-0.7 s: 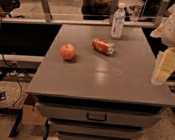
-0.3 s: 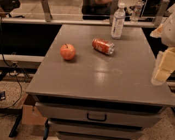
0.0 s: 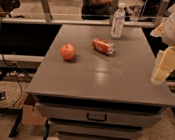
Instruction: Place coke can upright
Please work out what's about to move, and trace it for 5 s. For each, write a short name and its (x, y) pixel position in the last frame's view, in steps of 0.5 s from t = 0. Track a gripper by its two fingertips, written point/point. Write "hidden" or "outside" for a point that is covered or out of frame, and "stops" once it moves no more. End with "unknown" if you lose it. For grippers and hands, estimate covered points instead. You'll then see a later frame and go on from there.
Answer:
robot gripper: (156, 82)/(153, 77) (145, 69)/(144, 65) (131, 61)/(131, 57) (120, 56)/(121, 53) (116, 54)/(117, 51) (110, 52)/(111, 48) (102, 51)/(104, 47) (96, 51)/(99, 46) (92, 51)/(97, 46) (93, 51)/(99, 44) (95, 49)/(101, 42)

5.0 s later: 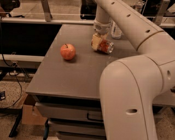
red coke can: (103, 46) (105, 39) (108, 38) (112, 39) (116, 41) (113, 44) (112, 46) (112, 47) (112, 48) (113, 48) (116, 49)
robot gripper: (95, 49)/(101, 42) (97, 42)/(103, 35) (101, 40)/(106, 33) (106, 41)/(109, 33) (111, 42)/(113, 33) (109, 45)/(111, 35) (109, 48)/(110, 36) (110, 49)/(111, 37) (110, 49)/(111, 37) (112, 51)/(111, 37) (115, 54)/(109, 37)

